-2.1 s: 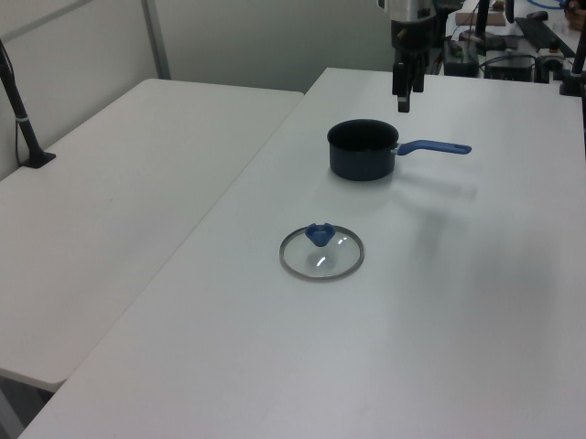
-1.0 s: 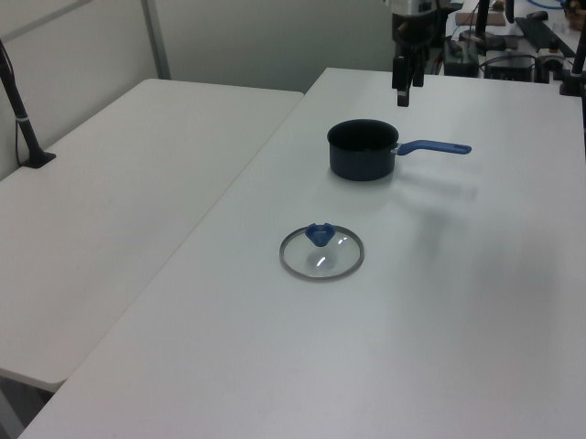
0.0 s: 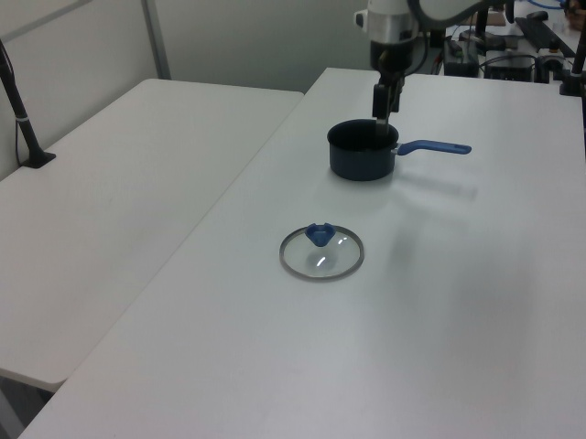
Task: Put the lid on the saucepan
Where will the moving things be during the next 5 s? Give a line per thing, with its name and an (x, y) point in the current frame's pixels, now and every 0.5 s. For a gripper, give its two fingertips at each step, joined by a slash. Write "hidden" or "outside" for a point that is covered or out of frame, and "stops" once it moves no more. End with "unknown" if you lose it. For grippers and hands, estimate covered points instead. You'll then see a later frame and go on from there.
glass lid with blue knob: (321, 251) (321, 251) (321, 251) (321, 251) (321, 251) (321, 253) (320, 253) (313, 233) (317, 184) (339, 157) (351, 138)
gripper: (392, 114)/(382, 134) (358, 172)/(352, 196) (336, 207)/(331, 234) (327, 223)/(320, 250) (322, 224)/(315, 250) (320, 233)/(315, 252) (318, 233)/(313, 251) (311, 214)/(306, 232) (318, 166)/(311, 182) (340, 139)/(332, 153) (353, 121)/(344, 133)

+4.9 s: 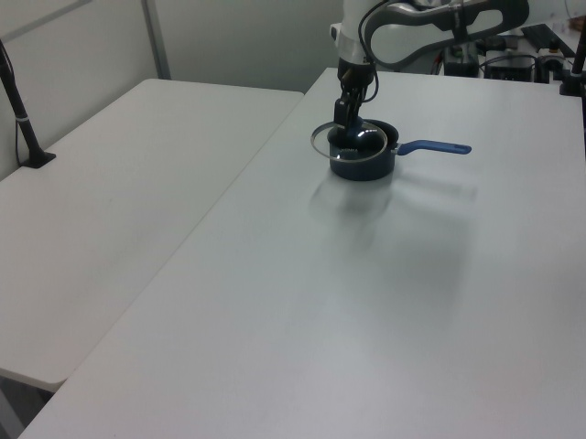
glass lid with blue knob: (349, 140) (359, 129) (363, 125) (359, 130) (359, 131) (362, 135) stops
gripper: (351, 123)/(342, 136) (362, 113)/(351, 124) (366, 109)/(355, 120) (362, 116)/(351, 126) (362, 116)/(351, 127) (364, 121)/(354, 131) (365, 120)/(353, 132) (366, 113)/(351, 129) (392, 82)/(377, 99) (422, 63)/(410, 80) (434, 62)/(419, 79)

